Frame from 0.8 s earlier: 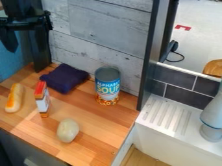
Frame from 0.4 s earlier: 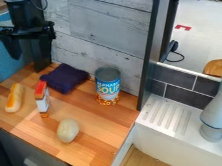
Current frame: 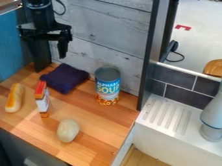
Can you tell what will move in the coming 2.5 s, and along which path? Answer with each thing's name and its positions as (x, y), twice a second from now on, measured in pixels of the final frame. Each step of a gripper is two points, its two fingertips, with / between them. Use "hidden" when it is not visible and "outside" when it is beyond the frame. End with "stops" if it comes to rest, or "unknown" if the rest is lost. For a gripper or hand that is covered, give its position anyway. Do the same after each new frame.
alphabet soup can: (108, 86) (108, 86) (108, 86) (111, 87) (115, 88) (118, 89)
black robot gripper: (36, 58)/(62, 59) (56, 61)/(78, 62) (68, 65)/(88, 68) (74, 67)/(93, 71) (80, 70)/(99, 74) (85, 72)/(103, 77)

